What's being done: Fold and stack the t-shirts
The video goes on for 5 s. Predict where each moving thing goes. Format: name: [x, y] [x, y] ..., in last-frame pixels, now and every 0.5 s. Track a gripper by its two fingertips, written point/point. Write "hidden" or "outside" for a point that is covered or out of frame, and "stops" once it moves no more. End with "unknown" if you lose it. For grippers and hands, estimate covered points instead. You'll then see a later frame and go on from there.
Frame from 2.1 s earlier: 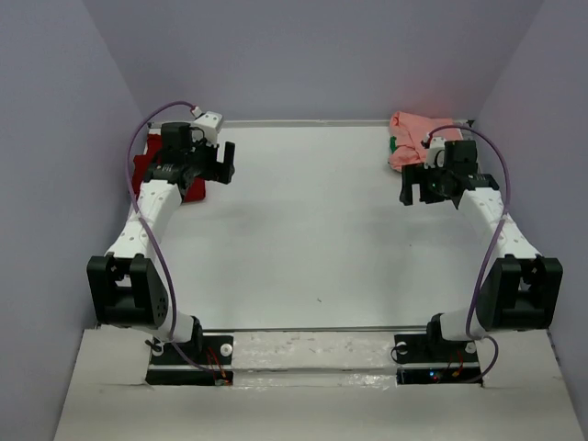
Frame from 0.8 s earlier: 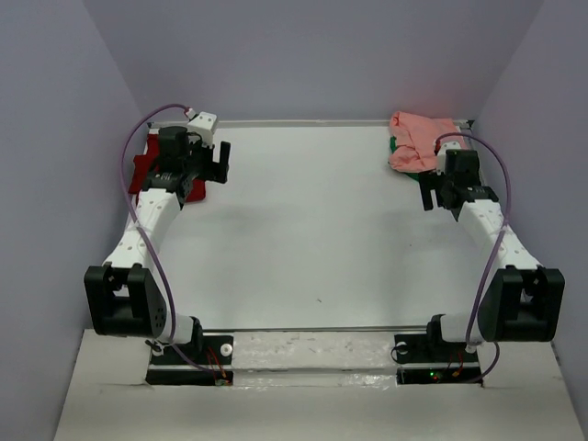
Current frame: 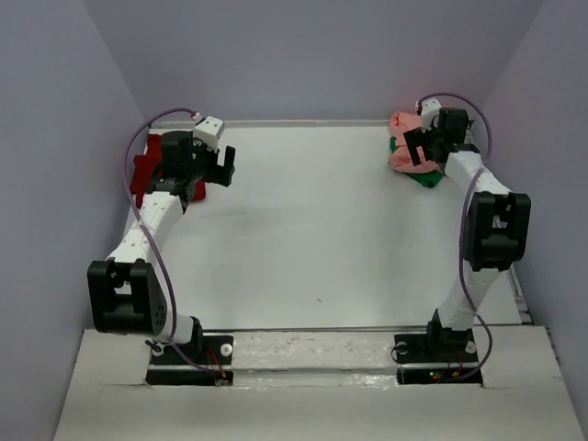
pink t-shirt: [425, 145] [425, 145] [425, 151] [425, 154] [415, 157] [388, 159] [359, 178] [317, 219] [288, 222] [306, 236] [321, 233]
green t-shirt: [419, 160] [419, 160] [417, 164] [413, 170] [408, 177] [402, 182] [399, 186] stops
robot's right gripper: [418, 153]/[446, 142] [409, 154]/[434, 147] [420, 167]/[423, 166] [422, 167]/[423, 167] [422, 148]/[423, 148] [403, 138]/[403, 138] [360, 146]/[360, 145] [312, 186]/[312, 186] [298, 179]/[298, 178] [350, 216]/[367, 193] [376, 152]/[398, 136]

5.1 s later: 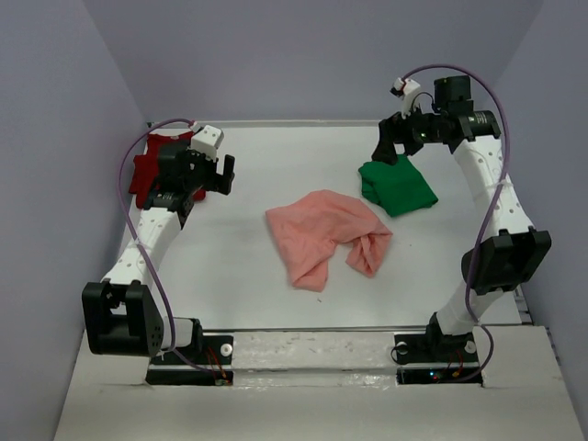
green t-shirt: [399, 186] [399, 186] [401, 183] [411, 176] [425, 165] [437, 160] stops
robot's left gripper: [205, 163]/[234, 174] [205, 164]/[233, 175] [205, 164]/[233, 175] [204, 164]/[233, 176] [204, 164]/[232, 175] [203, 163]/[232, 175] [202, 162]/[231, 173] [205, 168]/[231, 176] [223, 188]/[246, 201] stops
robot's right gripper: [372, 156]/[393, 141] [377, 193]/[398, 183] [382, 198]/[403, 188] [390, 189]/[413, 179] [410, 177]/[435, 168] [420, 169]/[446, 160] [414, 153]/[442, 145] [401, 205]/[423, 195] [390, 238]/[405, 232] [380, 237]/[391, 235] [383, 237]/[383, 237]

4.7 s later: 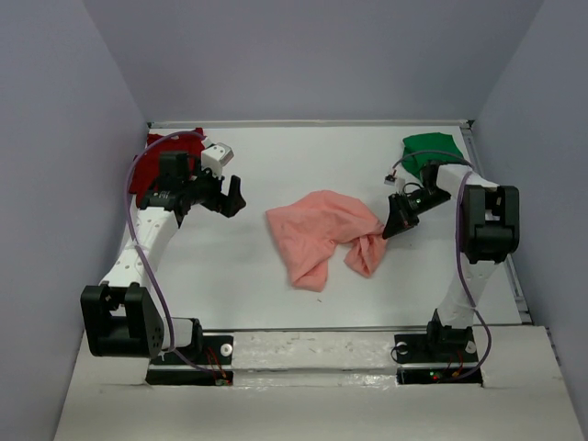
pink t-shirt: [324, 232] [329, 227] [354, 213] [344, 218] [339, 225] [339, 225] [339, 225] [339, 225] [338, 225] [343, 221] [355, 214]
robot's right gripper: [383, 237]/[383, 237] [388, 212]/[388, 212] [393, 170]/[393, 170] [369, 171]/[369, 171] [357, 230]/[370, 216] [368, 240]/[386, 226] [371, 243]/[389, 232] [367, 239]/[382, 231] [368, 239]/[368, 239] [387, 196]/[387, 196] [427, 186]/[427, 186]

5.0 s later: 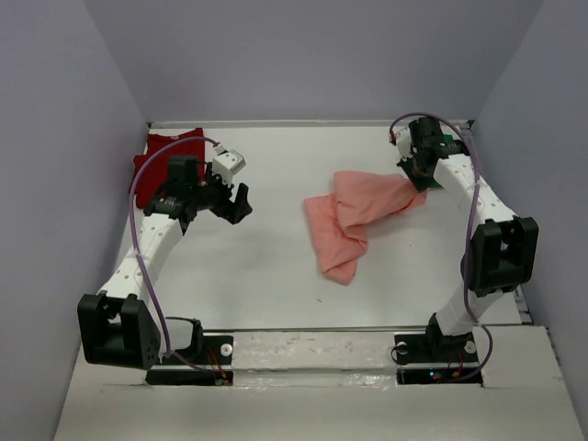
pink t-shirt: [356, 214] [373, 215] [380, 216] [380, 216] [380, 216] [380, 216] [380, 216] [380, 216] [381, 215] [379, 211] [363, 209]
robot's left gripper: [233, 195]/[252, 209] [235, 195]/[254, 210] [239, 198]/[257, 214] [265, 216]/[278, 231] [311, 263]/[314, 275] [318, 275]/[321, 287] [321, 272]/[325, 282] [325, 270]/[327, 274] [326, 269]/[326, 269] [303, 231]/[303, 231] [269, 208]/[269, 208]
robot's right gripper: [427, 186]/[427, 186] [471, 189]/[471, 189] [463, 209]/[475, 201] [451, 174]/[483, 161] [444, 188]/[476, 176] [441, 188]/[472, 177] [437, 191]/[468, 179] [435, 192]/[466, 181] [434, 195]/[464, 183] stops

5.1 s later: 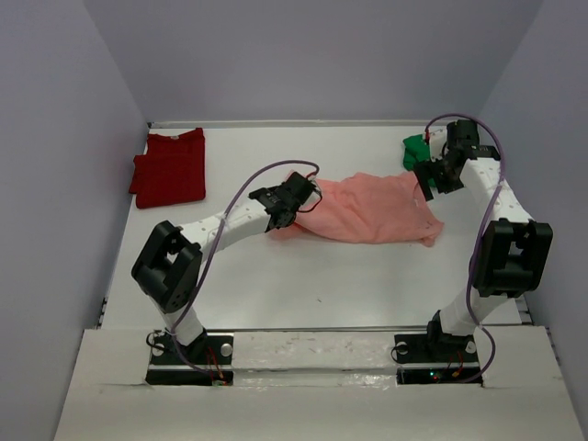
pink t-shirt: [359, 209] [347, 209] [343, 209] [339, 208] [338, 205] [327, 193] [309, 174] [309, 167] [316, 170] [316, 167] [313, 145]
robot's left gripper: [263, 207]/[263, 207] [246, 208]/[246, 208] [244, 208]/[244, 208] [241, 205]/[241, 205] [241, 205]/[241, 205] [237, 168]/[237, 168] [201, 122]/[201, 122] [200, 125]/[200, 125] [200, 125]/[200, 125] [198, 122]/[198, 122] [199, 98]/[199, 98]
robot's right gripper: [430, 198]/[460, 187] [413, 233]/[434, 225] [408, 244]/[425, 238] [412, 250]/[418, 248] [414, 248]/[414, 248] [428, 181]/[428, 181] [434, 150]/[434, 150] [440, 137]/[440, 137] [442, 131]/[442, 131] [442, 128]/[442, 128] [434, 100]/[434, 100]

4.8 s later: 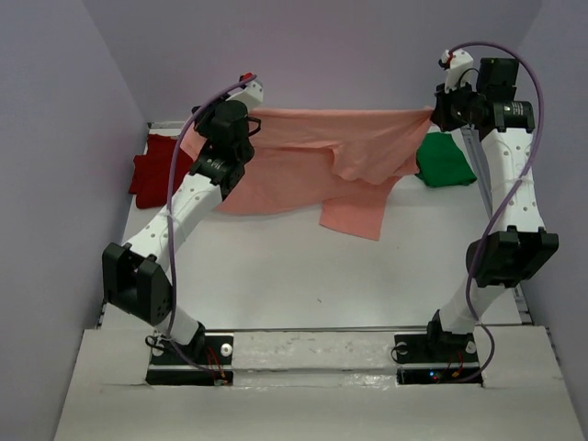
pink t-shirt: [309, 160] [319, 122] [330, 164] [336, 191] [334, 185] [328, 194] [326, 176] [343, 124] [323, 213] [317, 244] [317, 247]
robot's left gripper: [195, 109]/[195, 109] [199, 80]/[199, 80] [205, 122]/[205, 122] [207, 170]/[207, 170] [182, 137]/[182, 137] [182, 158]/[182, 158] [213, 130]/[213, 130] [206, 82]/[206, 82] [189, 155]/[221, 178] [205, 153]/[233, 176] [233, 193]/[256, 208]
robot's right gripper: [435, 117]/[435, 117] [438, 85]/[438, 85] [443, 109]/[443, 109] [445, 148]/[445, 148] [466, 147]/[466, 147] [468, 142]/[468, 142] [435, 112]/[435, 112] [444, 83]/[444, 83] [438, 156]/[476, 136] [428, 166]/[461, 152] [401, 200]/[421, 194]

